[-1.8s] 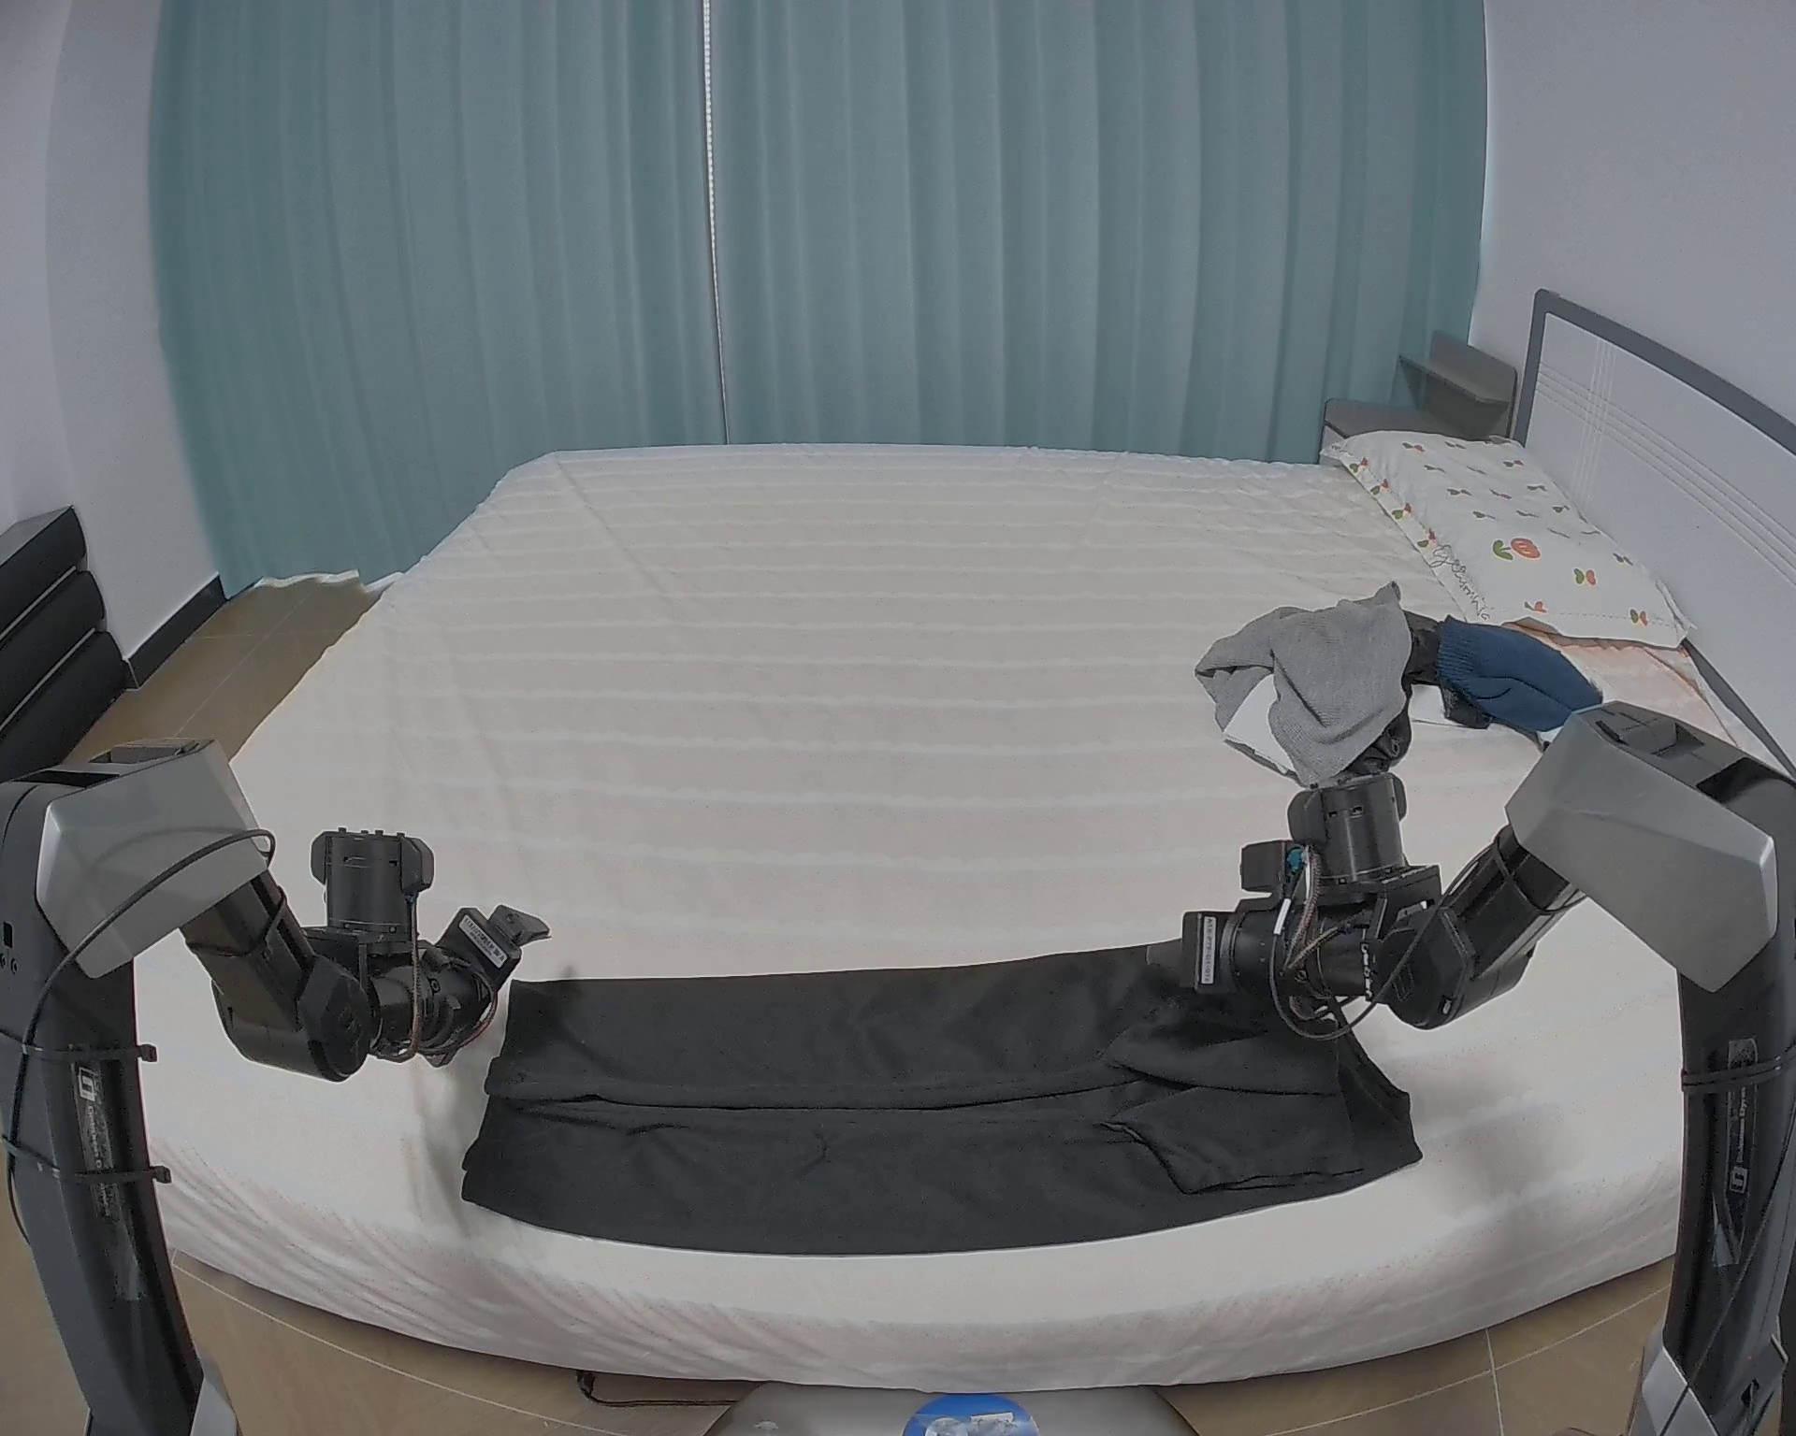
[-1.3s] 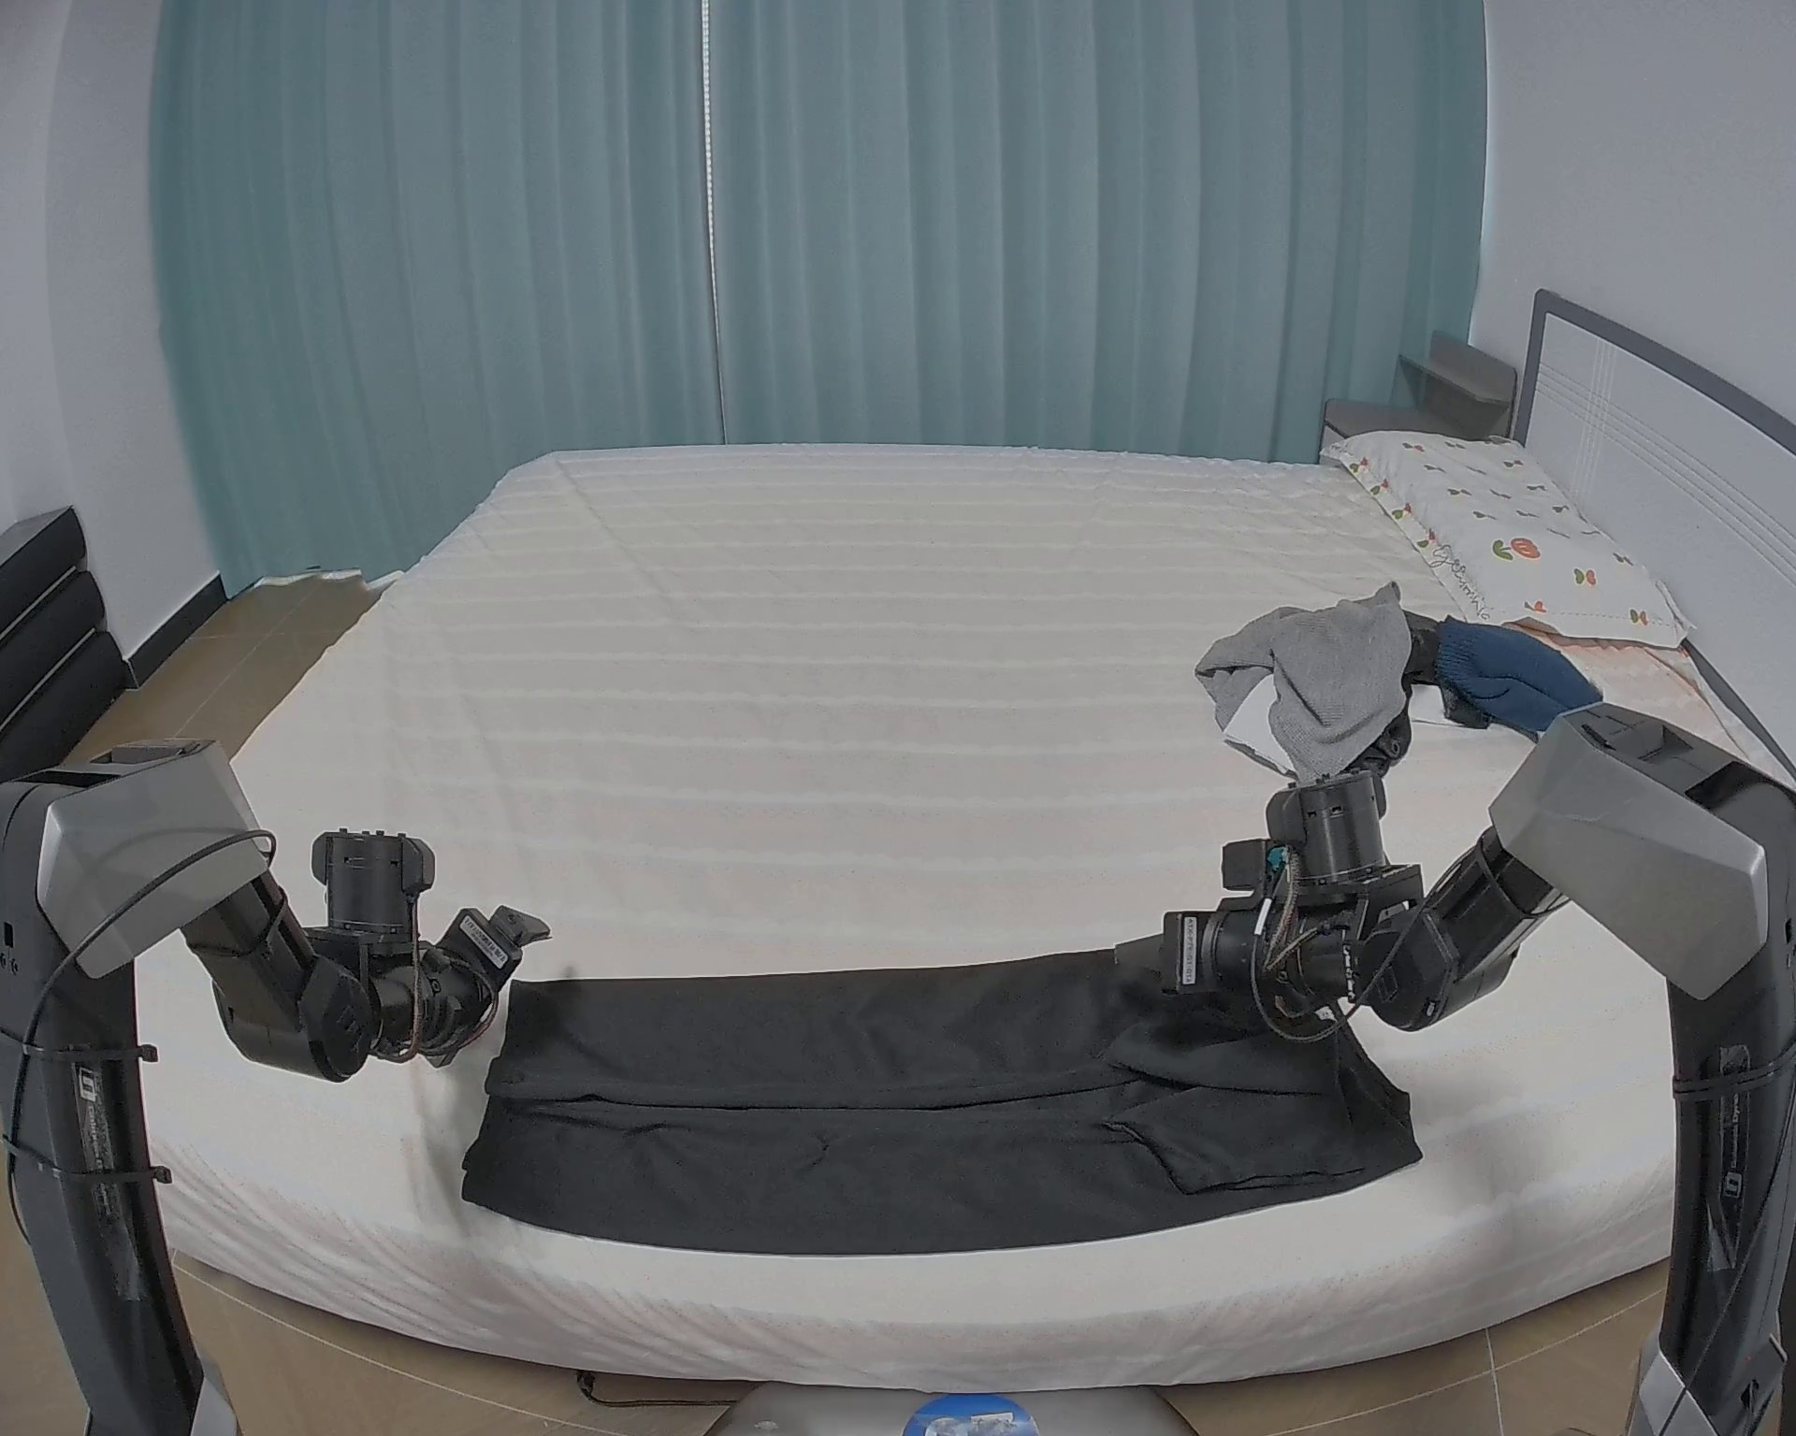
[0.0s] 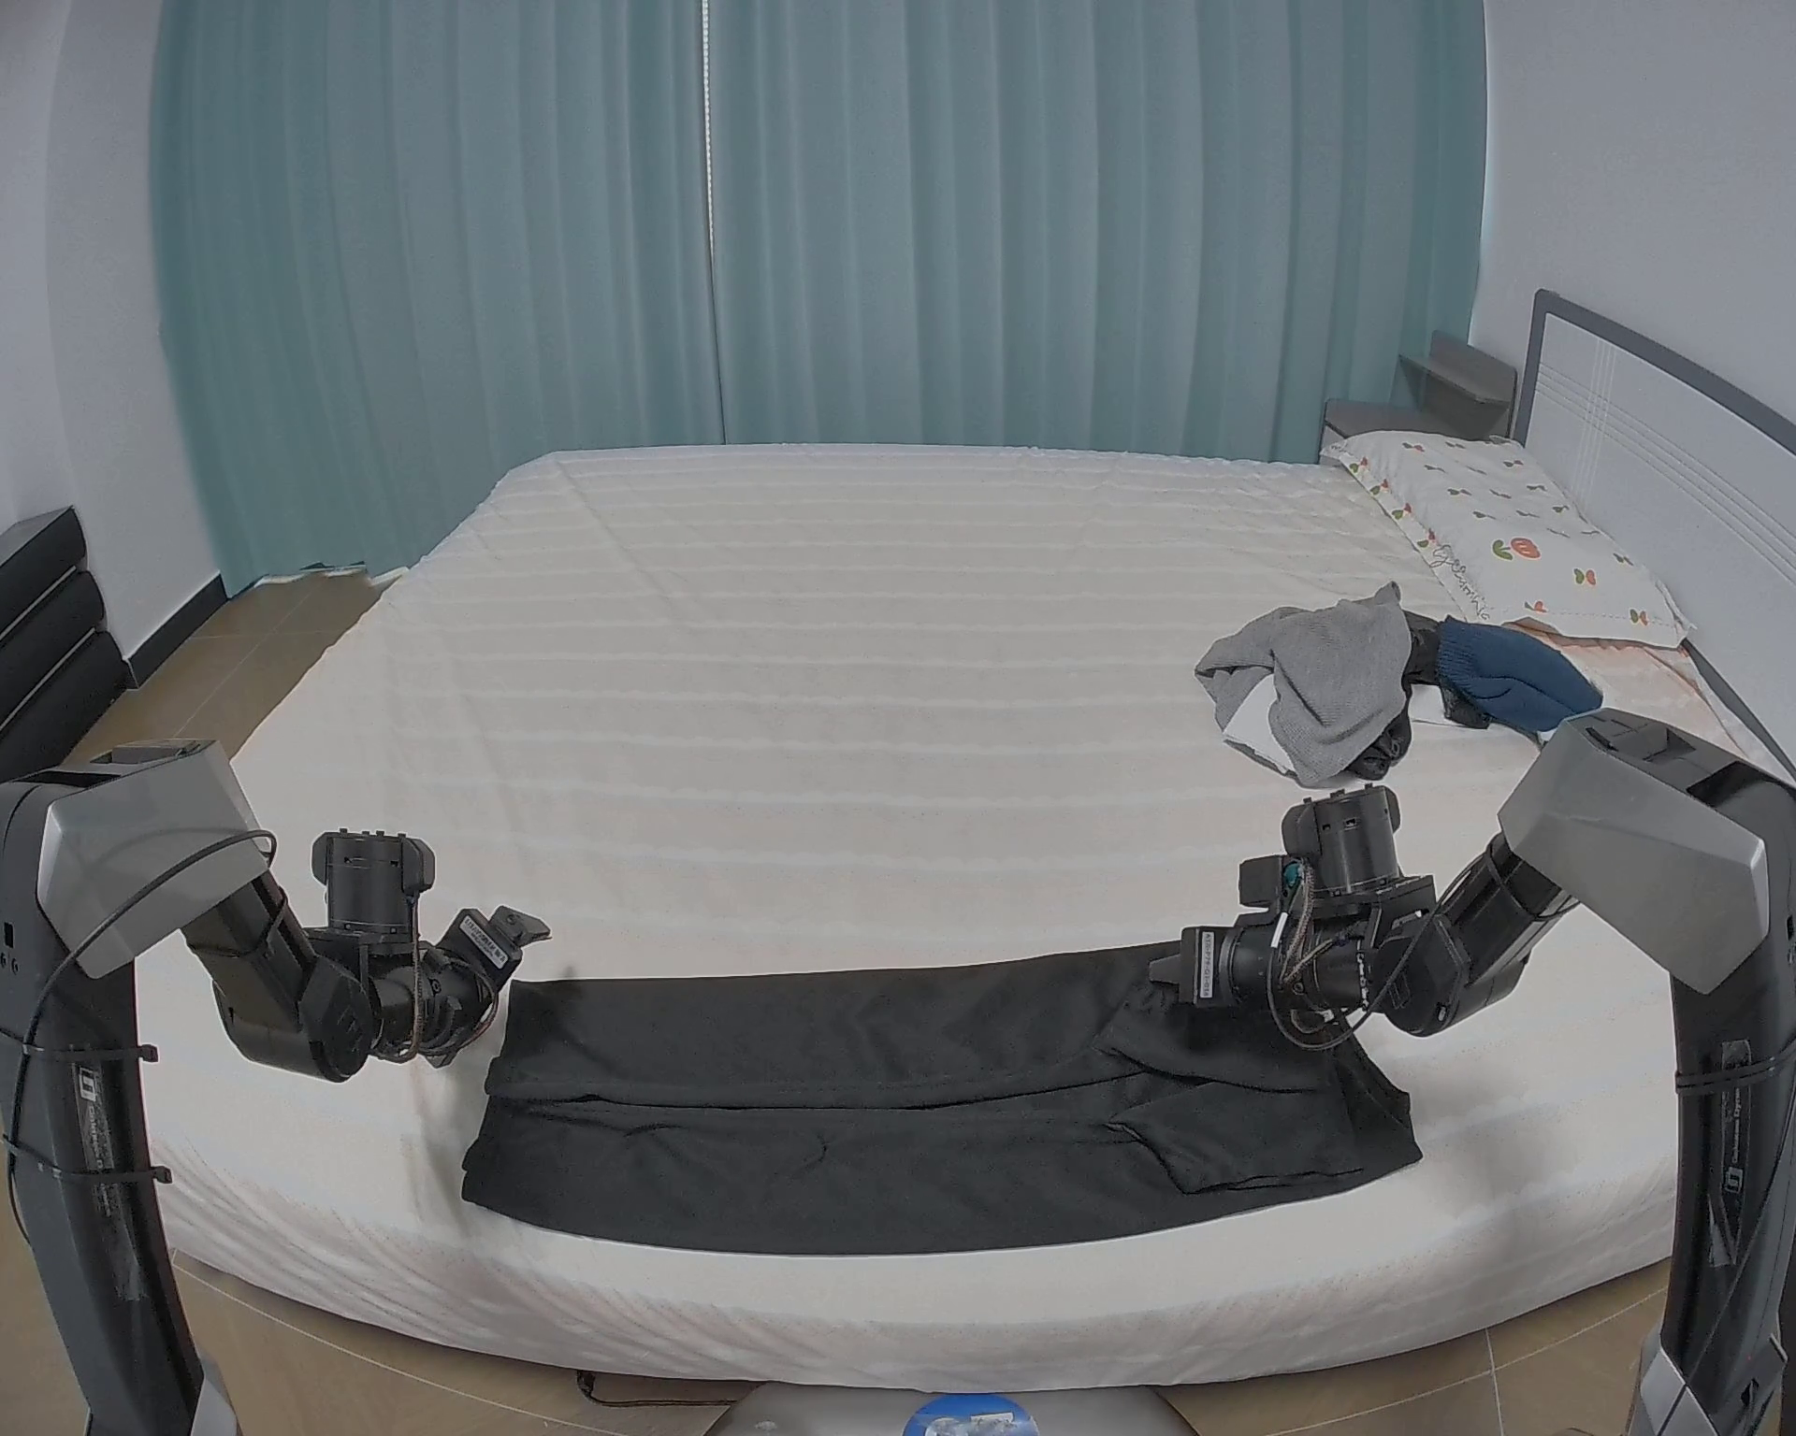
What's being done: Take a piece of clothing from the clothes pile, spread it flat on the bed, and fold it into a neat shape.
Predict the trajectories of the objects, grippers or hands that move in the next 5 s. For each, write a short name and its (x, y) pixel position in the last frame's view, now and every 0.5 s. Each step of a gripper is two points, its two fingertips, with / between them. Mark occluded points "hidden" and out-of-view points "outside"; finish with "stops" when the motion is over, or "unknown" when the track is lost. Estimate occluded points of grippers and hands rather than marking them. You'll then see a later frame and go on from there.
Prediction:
robot's right gripper: (1153, 953)/(1158, 953) (1102, 944)/(1118, 943) (1135, 873)/(1225, 898) (1216, 908)/(1289, 957) (1233, 941)/(1250, 952) (1248, 903)/(1252, 905) (1249, 917)/(1253, 919) (1228, 882)/(1299, 928) (1176, 847)/(1250, 905) (1193, 895)/(1266, 949) (1186, 849)/(1260, 904)

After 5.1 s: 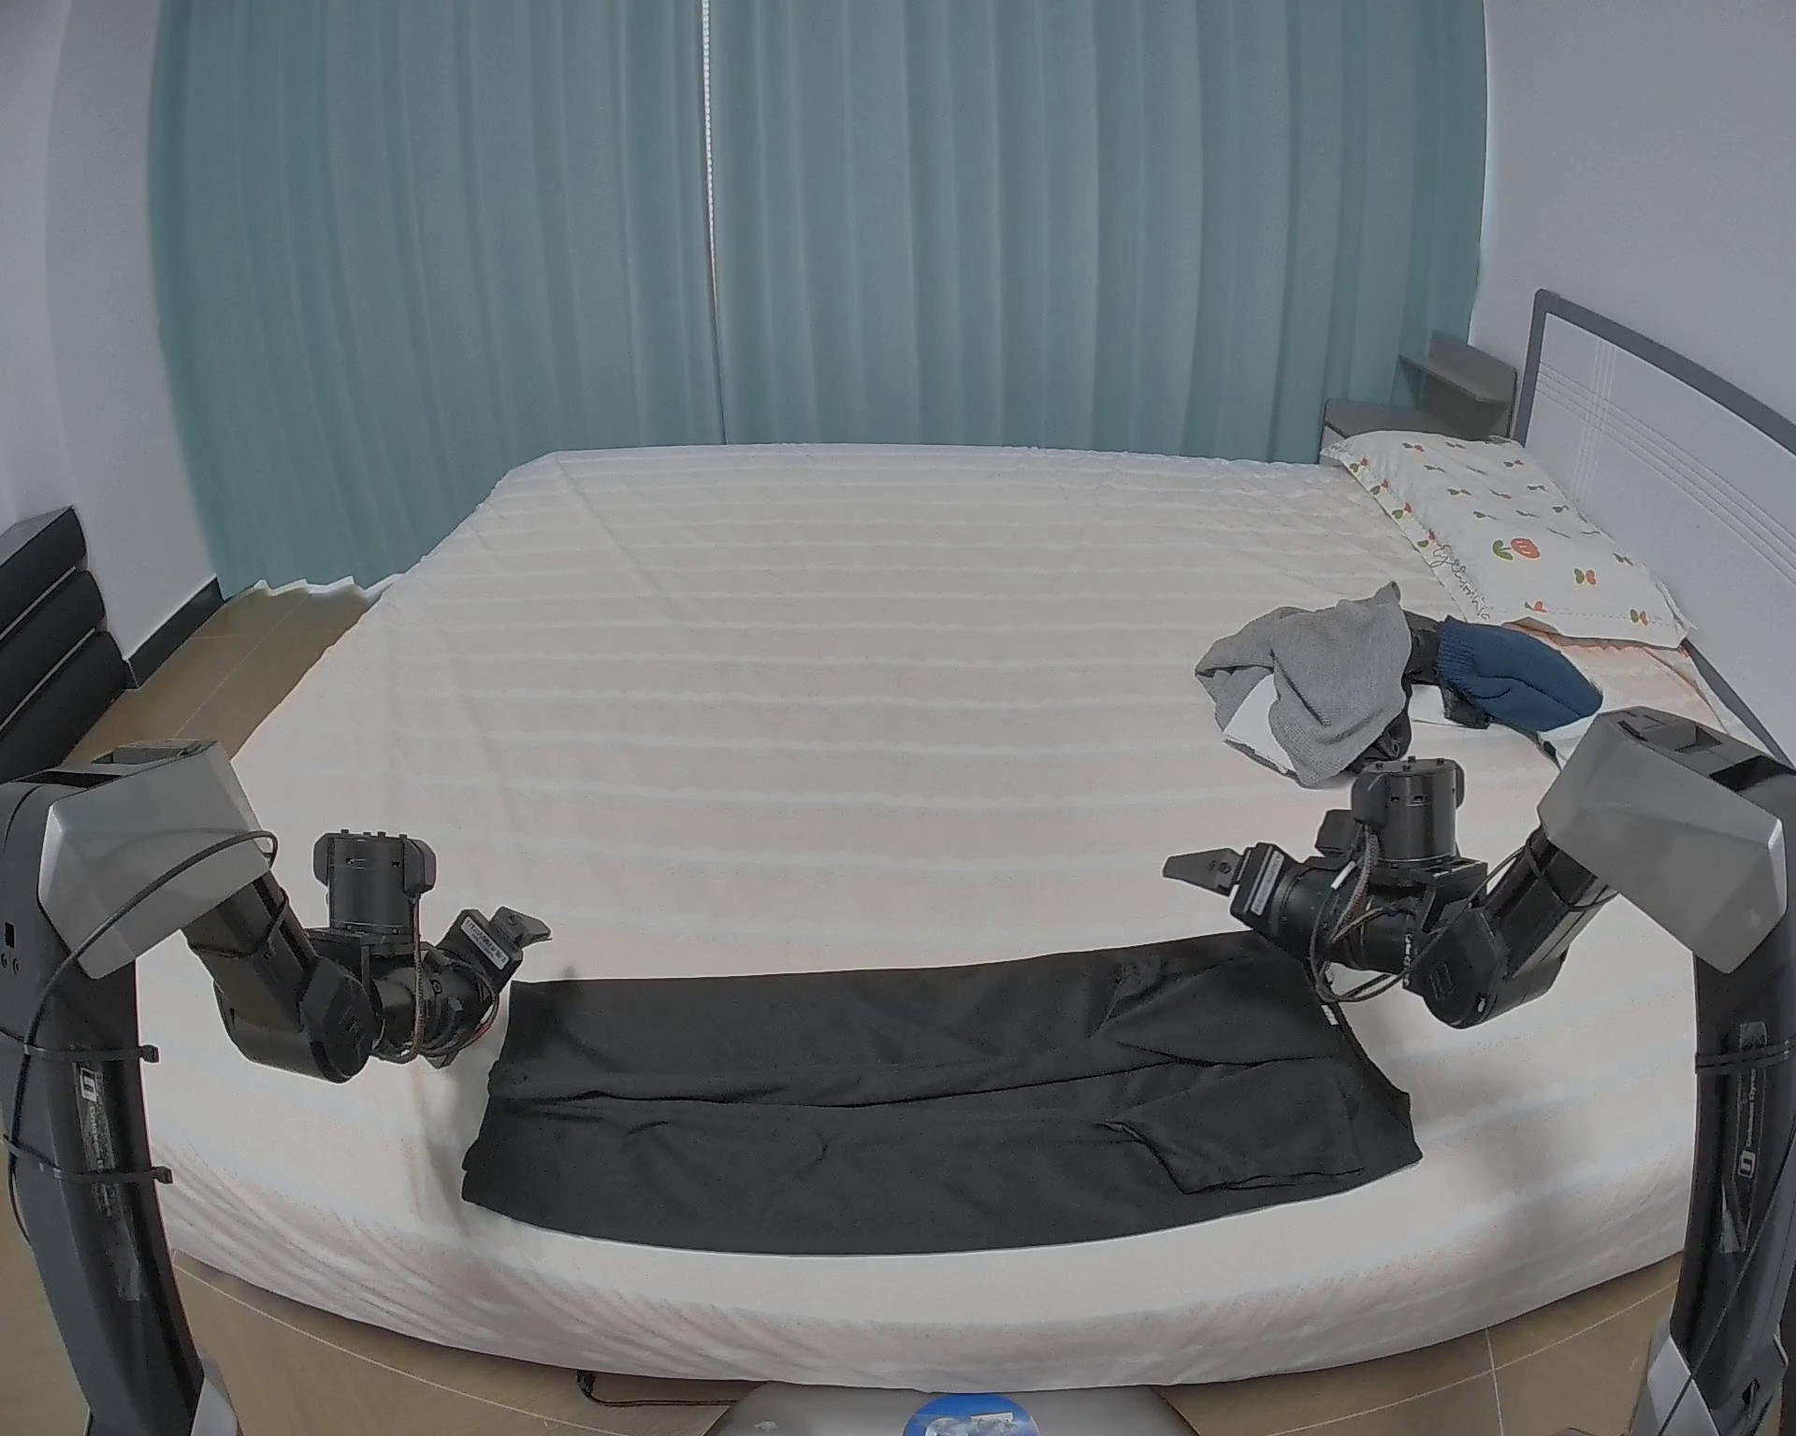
black trousers: (954, 1094) (954, 1094) (954, 1094) (954, 1094) (954, 1094) (954, 1090) (954, 1086) (954, 1067) stops
robot's left gripper: (478, 1022)/(542, 934) (478, 1022)/(542, 934) (478, 1022)/(542, 934) (478, 1023)/(542, 935) (478, 1022)/(542, 934) (478, 1022)/(541, 933) (467, 1024)/(529, 932) (468, 1032)/(552, 970) (498, 1024)/(593, 992) (506, 1027)/(603, 1008) (512, 1038)/(601, 1024)
robot's right gripper: (1160, 861)/(1240, 908) (1087, 913)/(1187, 924) (1128, 943)/(1151, 943) (1122, 929)/(1128, 929) (1086, 923)/(1135, 924) (1126, 850)/(1212, 898) (1264, 870)/(1315, 969) (1309, 894)/(1346, 999) (1310, 916)/(1344, 1022) (1301, 928)/(1337, 1031) (1297, 939)/(1334, 1040)

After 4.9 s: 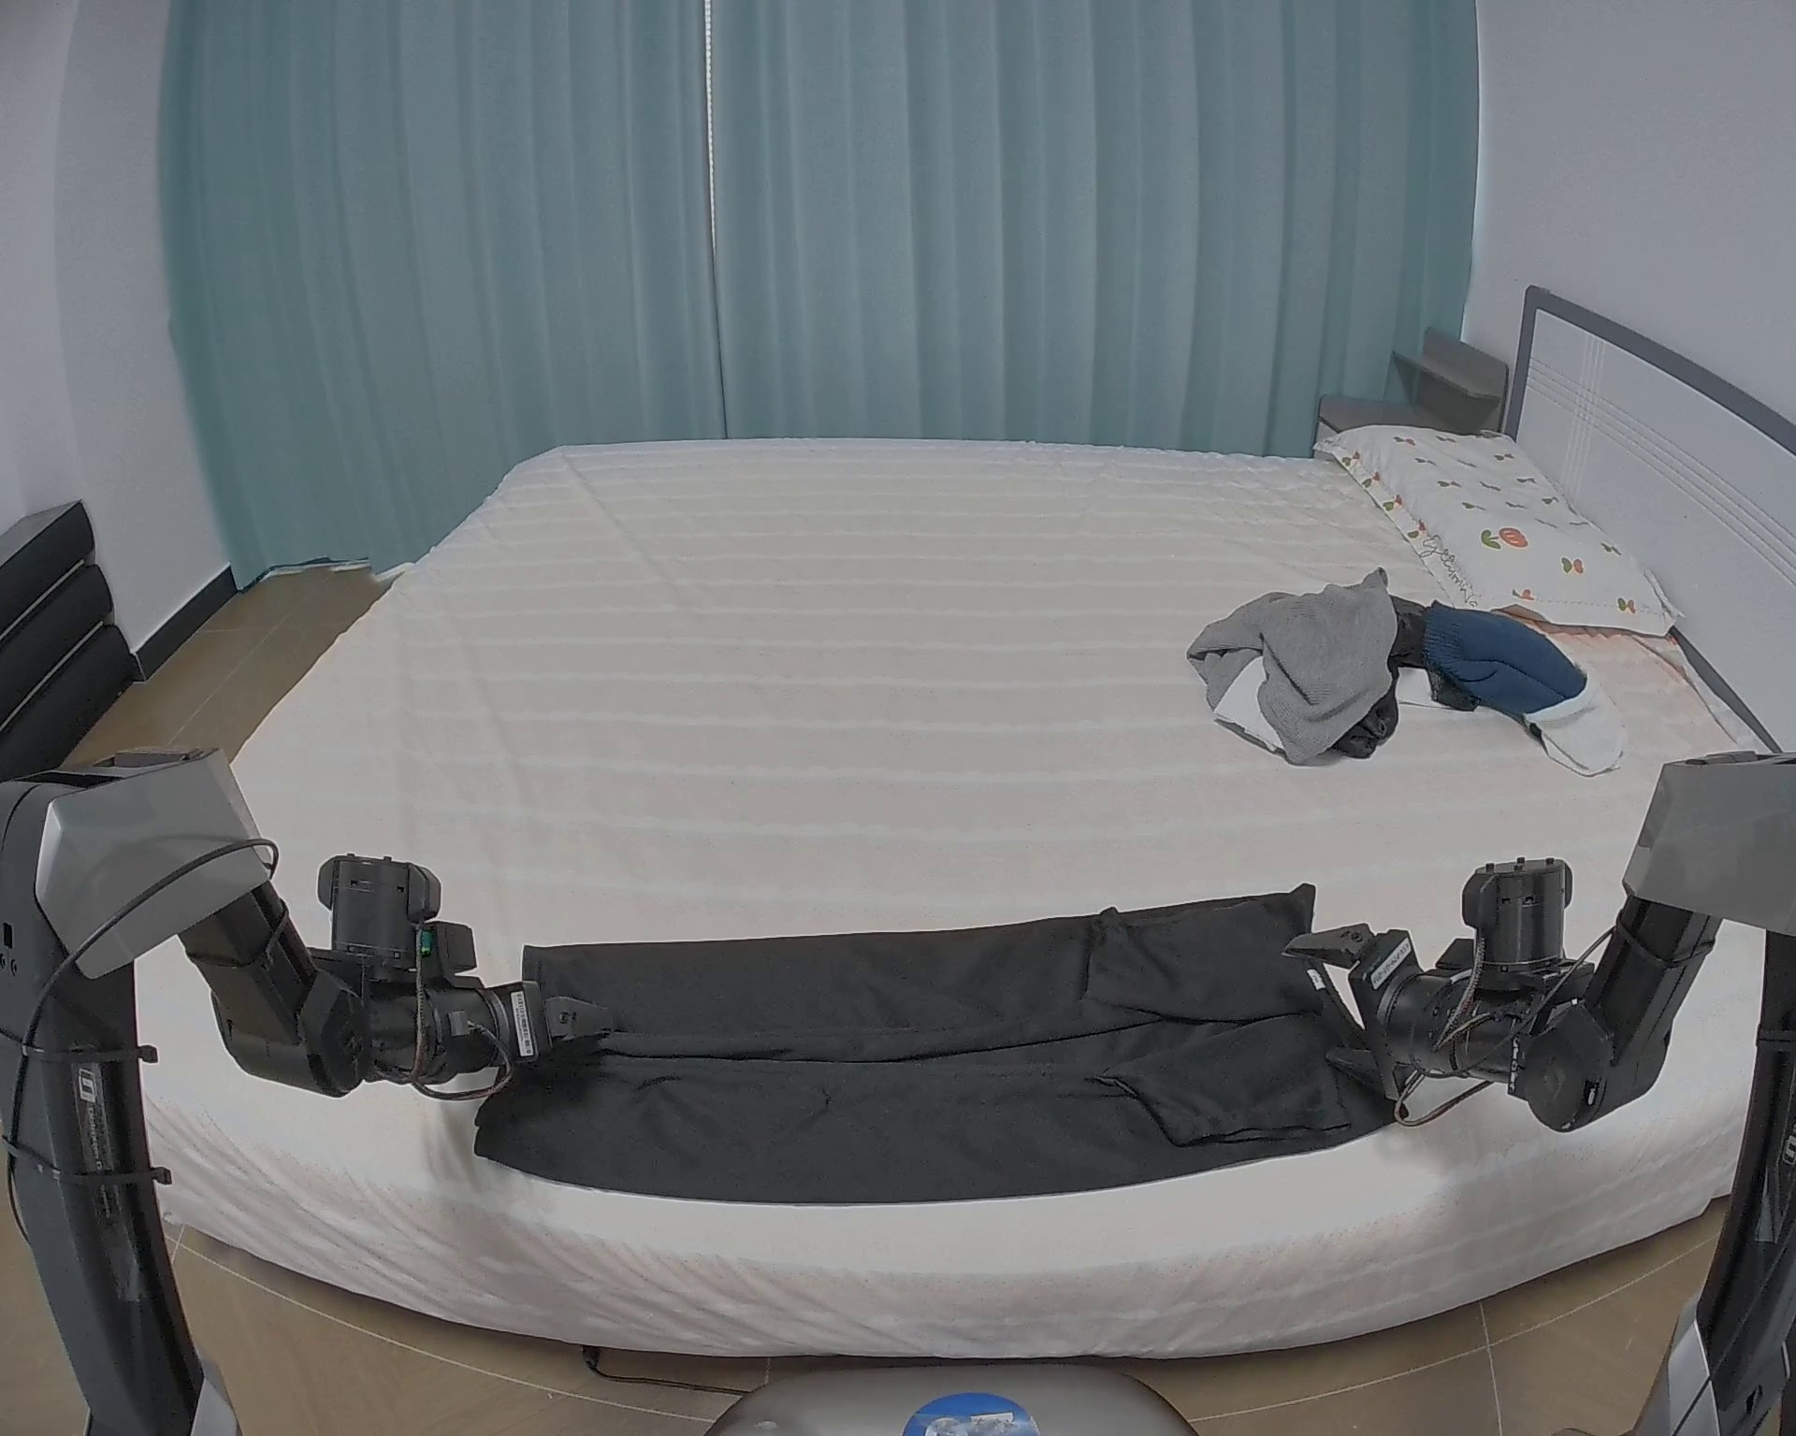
black trousers: (954, 1055) (954, 1055) (954, 1053) (942, 1052) (897, 1050) (828, 1048) (753, 1046) (700, 1058) (689, 1066) (743, 1067) (830, 1069)
robot's left gripper: (508, 1037)/(605, 1021) (552, 1035)/(560, 1033) (552, 1026)/(560, 1024) (559, 998)/(567, 995) (584, 966)/(592, 962) (656, 944)/(665, 940) (761, 930)/(771, 926) (801, 959)/(823, 951) (756, 957)/(875, 880) (657, 981)/(750, 882) (574, 1013)/(638, 901)
robot's right gripper: (1296, 938)/(1334, 1039) (1298, 938)/(1334, 1040) (1303, 930)/(1338, 1033) (1322, 912)/(1352, 1017) (1343, 897)/(1370, 1003) (1339, 902)/(1366, 1007) (1336, 905)/(1364, 1010) (1333, 908)/(1362, 1012) (1332, 910)/(1361, 1014) stops

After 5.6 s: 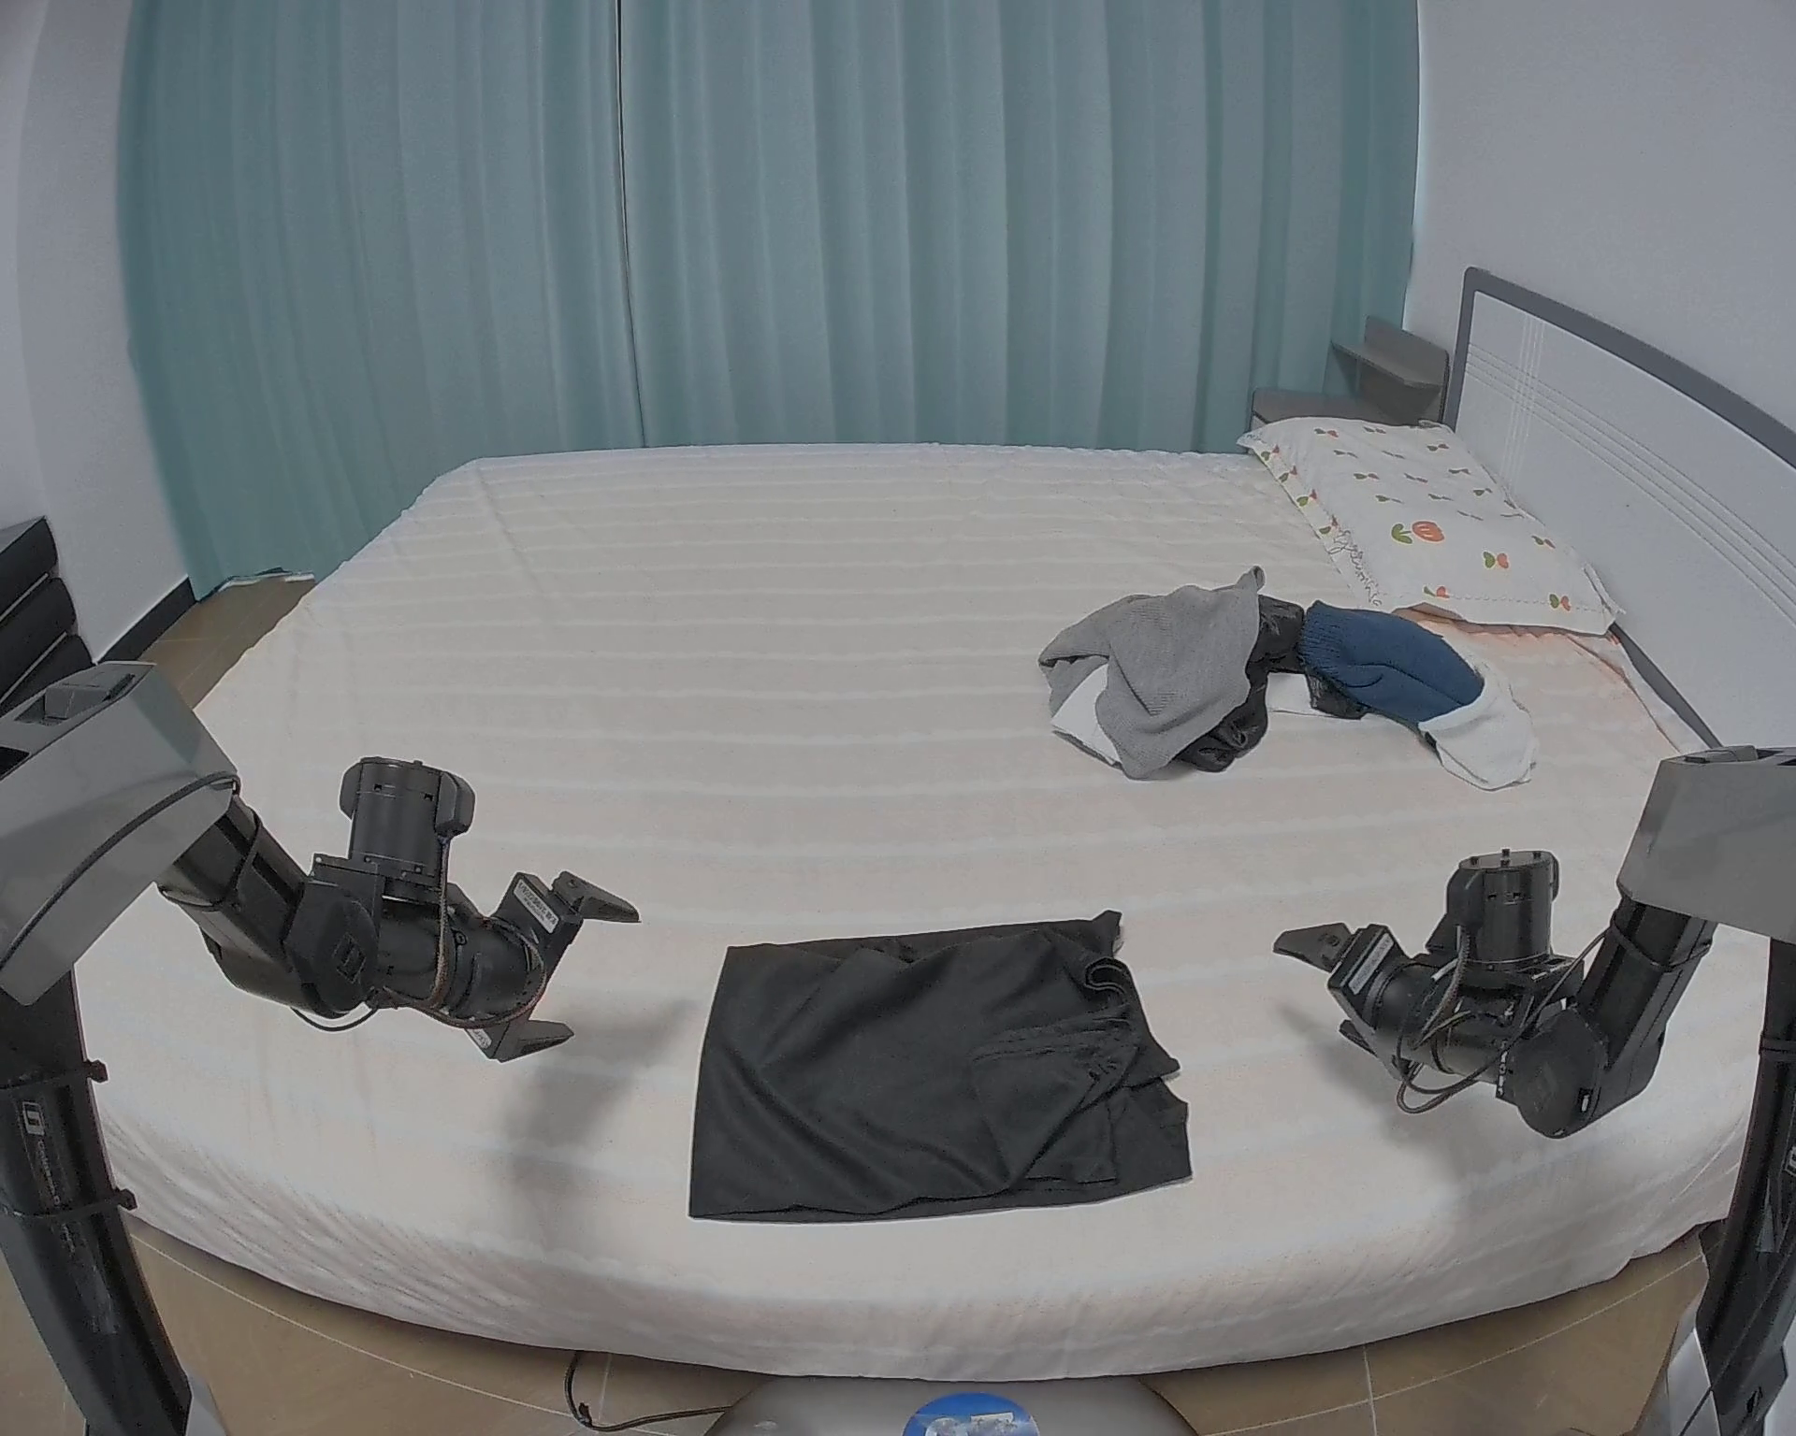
black trousers: (934, 1071) (982, 1078) (1030, 1085) stops
robot's right gripper: (1274, 939)/(1342, 1015) (1174, 988)/(1288, 1025) (1080, 1002)/(1209, 1019) (1095, 1038)/(1223, 1038) (1188, 1073)/(1313, 1072) (1263, 1078)/(1378, 1090) (1226, 1038)/(1322, 1072) (1201, 1060)/(1263, 1076) (1281, 1104)/(1286, 1105) (1243, 1075)/(1330, 1086) (1189, 916)/(1273, 962)

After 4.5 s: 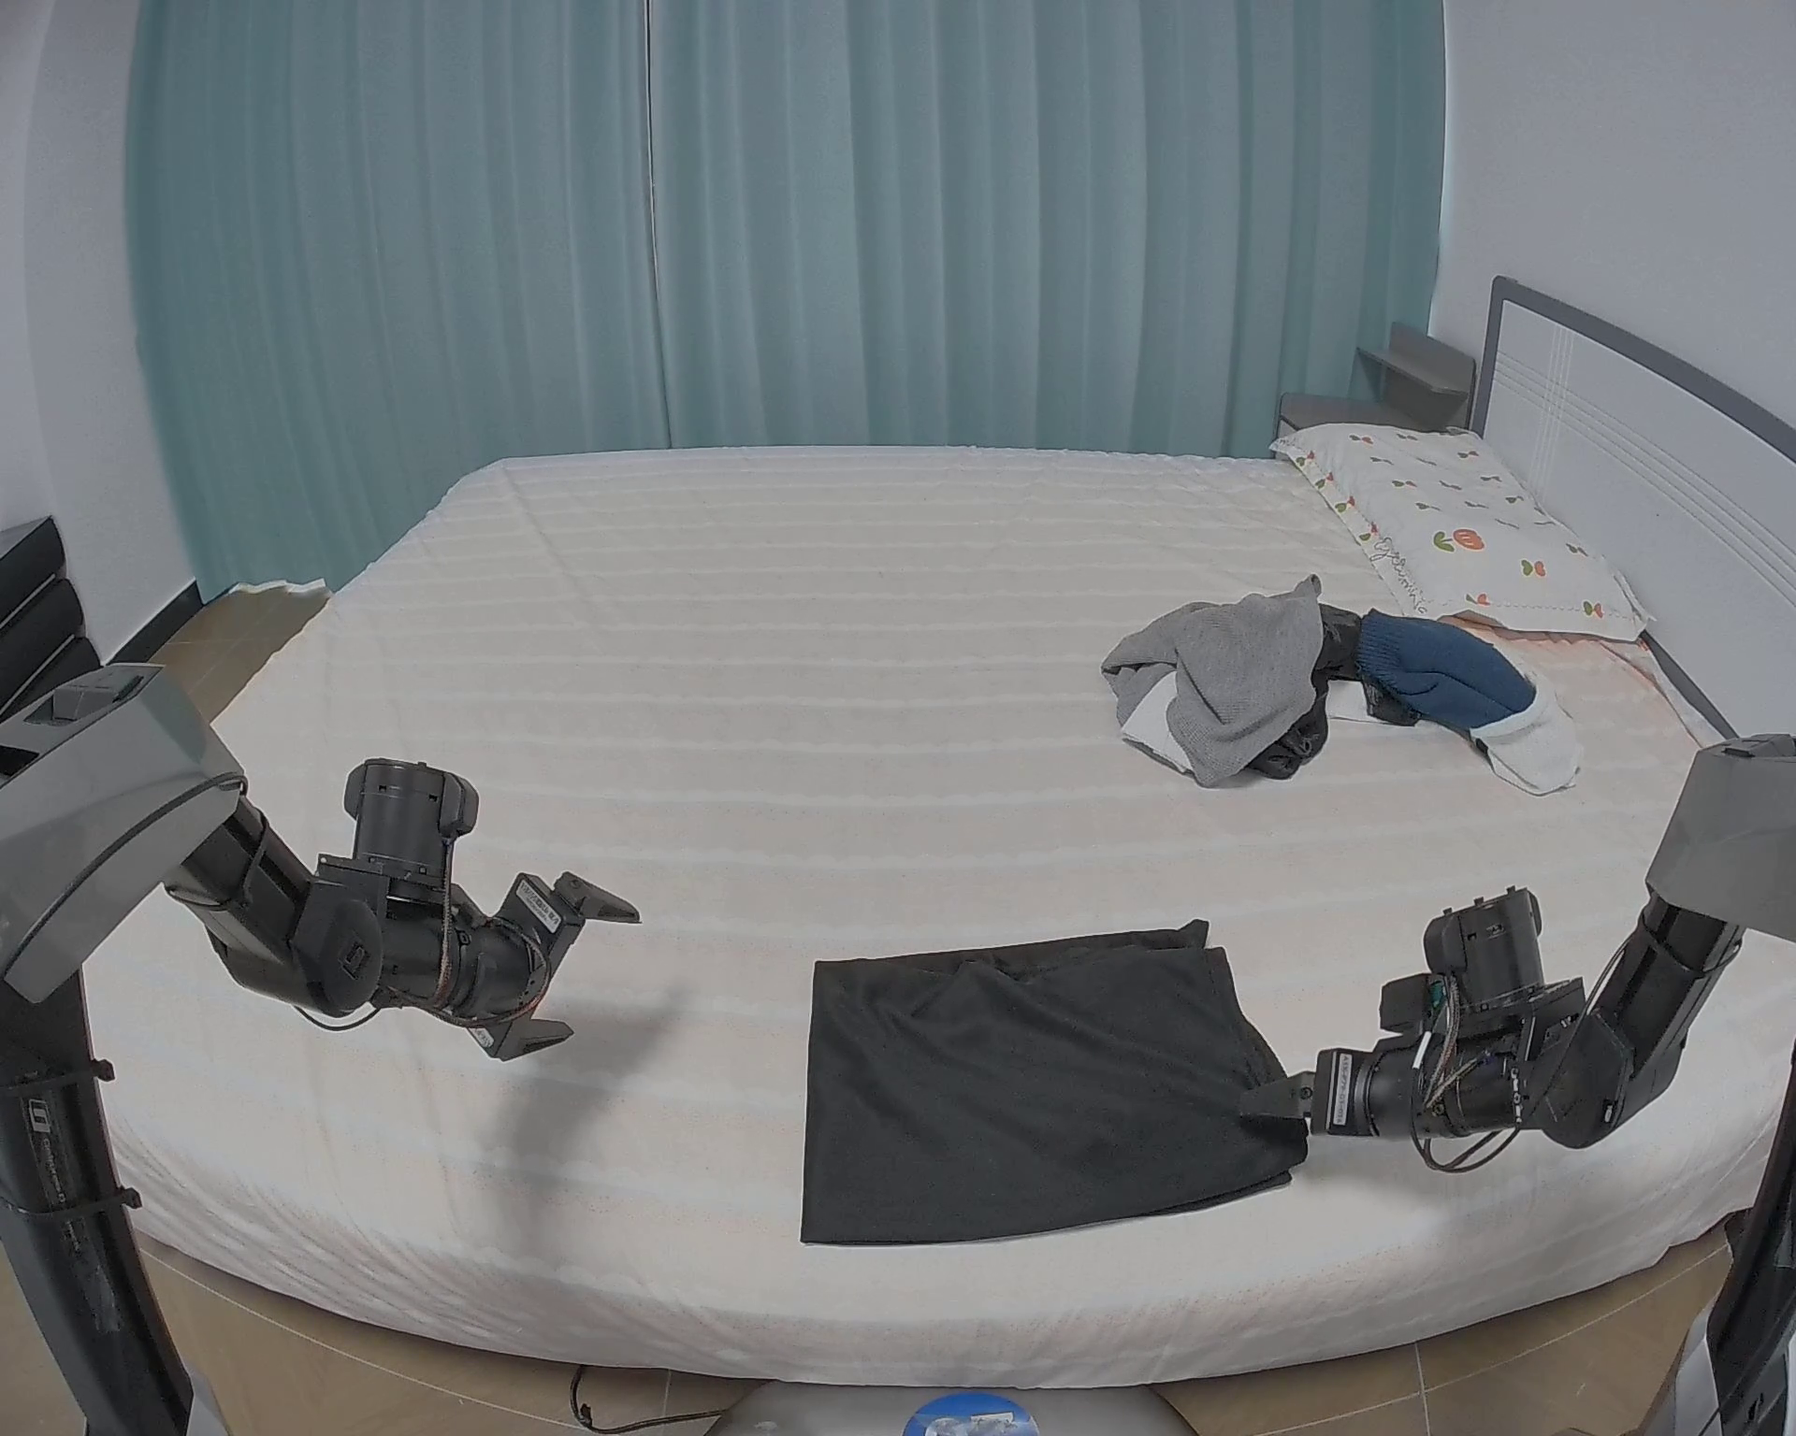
robot's left gripper: (570, 1028)/(634, 919) (575, 1034)/(640, 924) (579, 1034)/(644, 926) (590, 1029)/(657, 921) (659, 1020)/(737, 917) (712, 984)/(801, 896) (743, 993)/(835, 914) (752, 997)/(845, 919) (768, 1004)/(866, 934) (831, 984)/(842, 977) (816, 975)/(823, 971)
robot's right gripper: (1243, 1075)/(1330, 1086) (1189, 916)/(1273, 962) (1150, 883)/(1226, 939) (1200, 910)/(1204, 913) (1233, 901)/(1237, 905) (1174, 885)/(1244, 950) (1189, 929)/(1193, 932) (1228, 913)/(1232, 916) (1207, 886)/(1261, 942) (1192, 888)/(1254, 956) (1171, 896)/(1237, 955)

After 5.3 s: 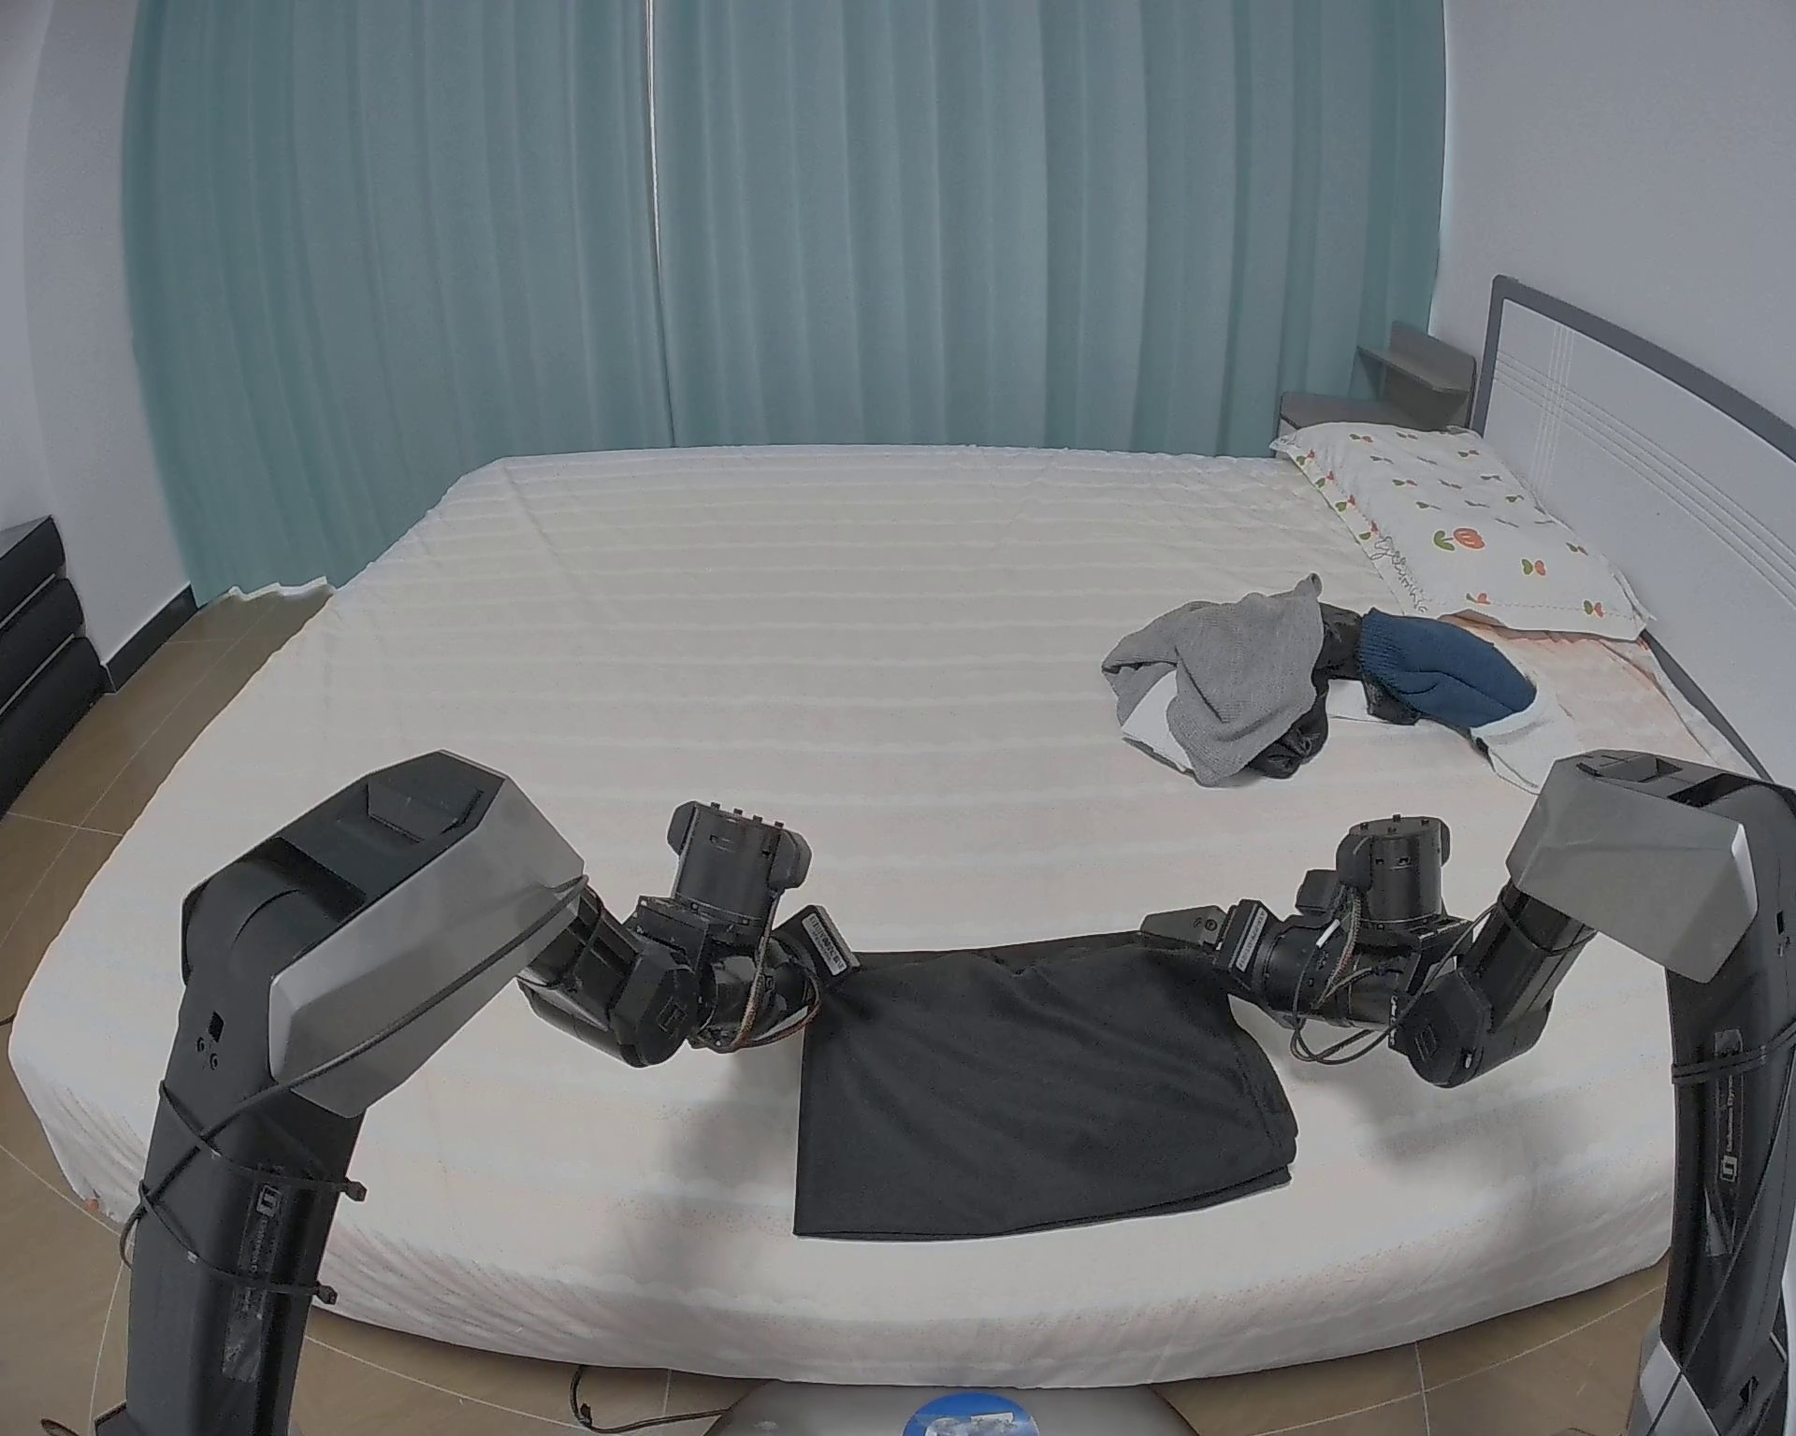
black trousers: (1033, 1083) (1033, 1083) (1038, 1080) (1038, 1080) (1036, 1080) (1036, 1080) (1037, 1080) (1041, 1080) (1041, 1080) (1039, 1063) (1037, 1041)
robot's left gripper: (817, 976)/(823, 972) (818, 981)/(824, 976) (818, 982)/(824, 978) (813, 987)/(828, 977) (773, 997)/(865, 924) (739, 1010)/(824, 926) (735, 1005)/(819, 920) (733, 1004)/(817, 919) (733, 1008)/(818, 923) (746, 1015)/(834, 933) (771, 1027)/(874, 968)
robot's right gripper: (1155, 916)/(1215, 964) (1197, 942)/(1201, 945) (1231, 931)/(1234, 934) (1224, 927)/(1233, 935) (1221, 922)/(1281, 983) (1231, 1048)/(1302, 1075) (1277, 1102)/(1282, 1103) (1293, 1110)/(1297, 1111) (1262, 1065)/(1332, 1090) (1286, 945)/(1340, 1012) (1283, 926)/(1330, 1002)

